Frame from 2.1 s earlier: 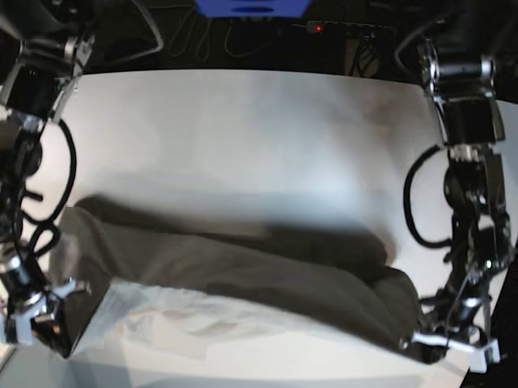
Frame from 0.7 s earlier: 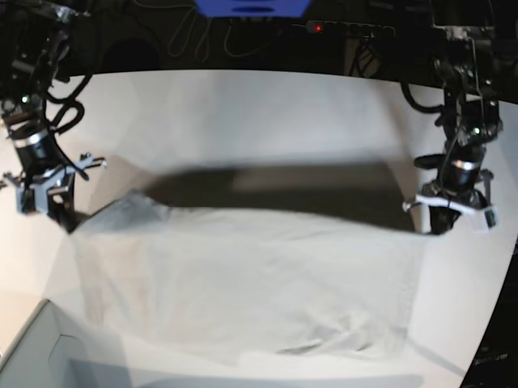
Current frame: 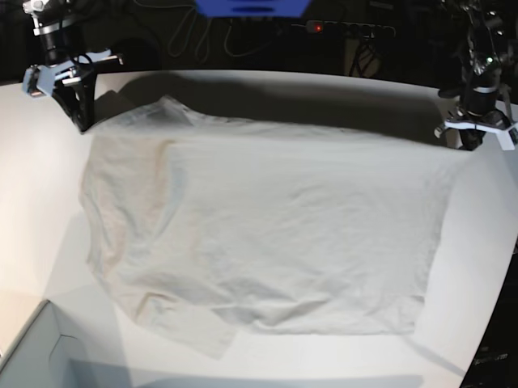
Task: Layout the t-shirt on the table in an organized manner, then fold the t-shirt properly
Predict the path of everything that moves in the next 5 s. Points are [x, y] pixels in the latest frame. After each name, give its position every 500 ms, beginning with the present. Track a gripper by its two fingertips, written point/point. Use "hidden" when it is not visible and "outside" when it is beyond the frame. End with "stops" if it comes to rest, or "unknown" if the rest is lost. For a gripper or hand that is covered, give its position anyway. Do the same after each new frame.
grey t-shirt: [261, 220] [263, 230] [264, 241] [265, 250] [265, 255] stops
robot's left gripper: [472, 146]/[471, 146] [475, 199]/[474, 199] [480, 216]/[479, 217] [470, 236]/[469, 236] [466, 247]/[463, 249] [470, 236]/[445, 250] [468, 185]/[447, 201] [457, 199]/[446, 208] [451, 202]/[450, 203] [452, 202]/[451, 203] [458, 201]/[457, 201]
robot's right gripper: [87, 128]/[86, 128] [123, 200]/[122, 200] [144, 254]/[143, 254] [151, 263]/[150, 264] [150, 278]/[149, 278] [150, 273]/[129, 277] [145, 195]/[123, 201] [131, 157]/[110, 161] [129, 172]/[108, 176] [120, 166]/[118, 167] [104, 225]/[102, 226]

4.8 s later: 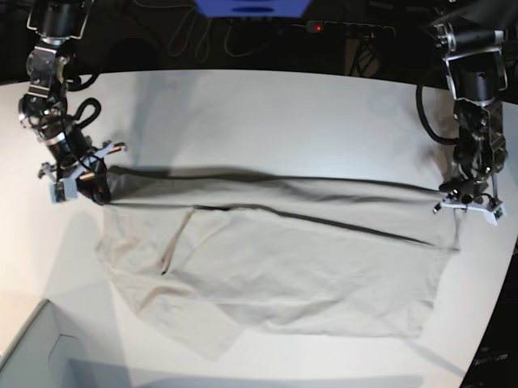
grey t-shirt: [266, 256] [267, 257] [267, 257] [266, 255] [264, 250] [261, 239] [261, 220] [261, 199] [261, 190] stops
robot's left gripper: [458, 202]/[457, 203] [459, 201]/[458, 202] [458, 202]/[457, 203] [458, 202]/[457, 203] [470, 220]/[469, 221] [469, 228]/[468, 229] [458, 163]/[457, 163] [461, 121]/[460, 122] [459, 110]/[458, 110] [492, 124]/[467, 140] [496, 211]/[473, 235]
robot's right gripper: [107, 200]/[105, 201] [112, 224]/[108, 225] [115, 193]/[94, 200] [107, 194]/[105, 194] [73, 210]/[72, 211] [62, 210]/[61, 210] [84, 140]/[83, 140] [85, 106]/[84, 107] [93, 100]/[83, 103] [70, 145]/[50, 148] [105, 262]/[82, 265]

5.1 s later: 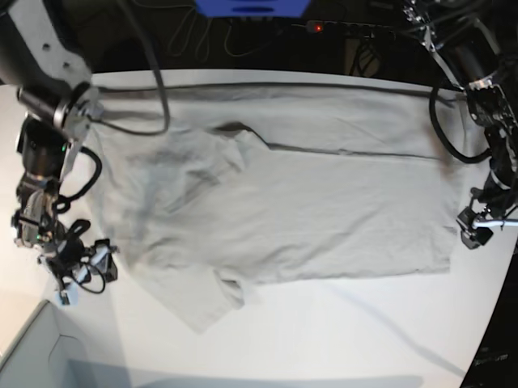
grey t-shirt: [261, 188] [261, 188] [261, 188] [261, 188] [261, 182] [261, 172] [263, 169] [265, 164] stops
robot's left gripper: [492, 217]/[470, 243] [473, 238]/[448, 258] [461, 216]/[437, 236] [455, 217]/[429, 232] [441, 221]/[440, 222] [443, 216]/[442, 217] [456, 218]/[455, 219] [452, 195]/[451, 196] [466, 198]/[445, 213] [476, 231]/[453, 245] [473, 230]/[451, 245]
robot's right gripper: [112, 273]/[89, 275] [122, 243]/[101, 242] [115, 232]/[112, 232] [114, 229]/[113, 229] [102, 214]/[100, 214] [93, 205]/[92, 206] [87, 208]/[86, 208] [91, 188]/[89, 188] [83, 212]/[60, 214] [122, 231]/[100, 237] [128, 223]/[108, 226]

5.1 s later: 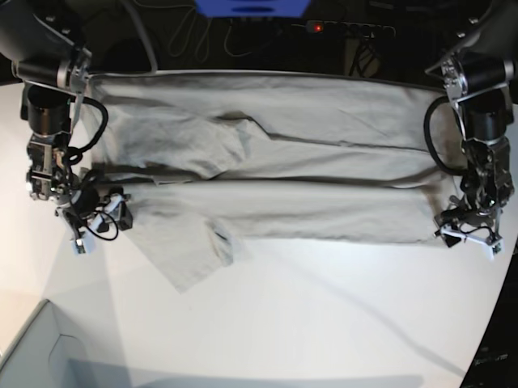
grey t-shirt: [265, 164] [265, 164] [265, 164] [265, 176] [265, 184] [270, 171] [276, 154] [279, 144] [280, 142] stops
robot's left gripper: [471, 226]/[448, 240] [461, 225]/[438, 237] [450, 226]/[445, 229] [450, 258]/[449, 259] [452, 278]/[451, 278] [450, 244]/[449, 244] [466, 219]/[465, 219] [481, 202]/[480, 203] [488, 183]/[487, 183] [481, 165]/[480, 165] [487, 169]/[486, 170]
robot's right gripper: [130, 222]/[110, 225] [124, 221]/[122, 221] [124, 219]/[122, 219] [122, 256]/[120, 256] [108, 277]/[106, 277] [96, 221]/[94, 222] [100, 193]/[98, 193] [116, 157]/[114, 158] [127, 140]/[126, 140] stops

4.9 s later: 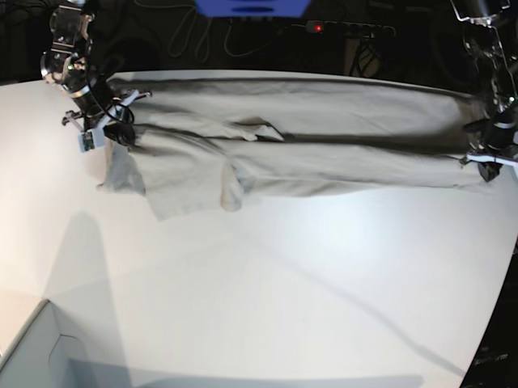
grey t-shirt: [281, 140] [281, 138] [281, 138] [281, 139] [281, 140] [281, 140] [280, 141] [282, 140] [282, 141] [288, 156] [263, 176]
robot's left gripper: [489, 176]/[488, 177] [487, 150]/[473, 160] [501, 153]/[485, 167] [483, 131]/[468, 146] [474, 142]/[459, 156] [475, 142]/[459, 156] [474, 142]/[458, 156] [474, 145]/[458, 159] [477, 145]/[462, 159] [479, 166]/[477, 168] [408, 222]/[405, 223]
robot's right gripper: [131, 140]/[129, 140] [134, 138]/[126, 140] [134, 139]/[124, 142] [110, 157]/[99, 160] [160, 215]/[135, 227] [163, 209]/[147, 215] [137, 214]/[136, 215] [122, 138]/[121, 138] [140, 132]/[139, 132] [151, 146]/[151, 147] [150, 163]/[149, 163]

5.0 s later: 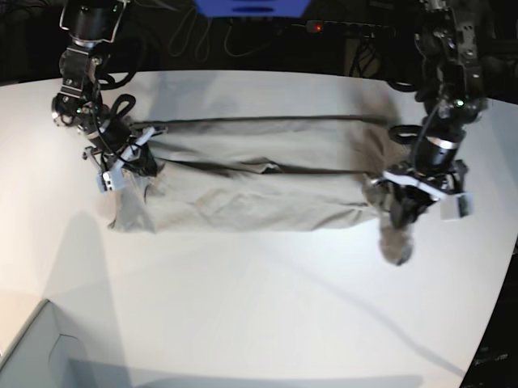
grey t-shirt: [263, 176] [253, 174] [243, 173] [236, 171] [236, 171] [236, 171] [237, 173] [238, 174] [232, 172] [246, 176] [278, 178]
robot's left gripper: [408, 222]/[405, 223] [276, 188]/[273, 187] [267, 187]/[257, 183] [241, 203]/[233, 200] [291, 207]/[276, 202] [370, 203]/[349, 201] [372, 193]/[350, 191] [372, 194]/[350, 192] [409, 204]/[386, 205] [417, 182]/[397, 186] [416, 186]/[396, 189]
robot's right gripper: [150, 163]/[149, 163] [142, 158]/[141, 159] [142, 158]/[141, 158] [142, 158]/[141, 158] [142, 159]/[141, 159] [133, 167]/[113, 174] [121, 163]/[98, 167] [129, 168]/[122, 169] [111, 182]/[109, 182] [155, 214]/[152, 215] [301, 207]/[299, 209]

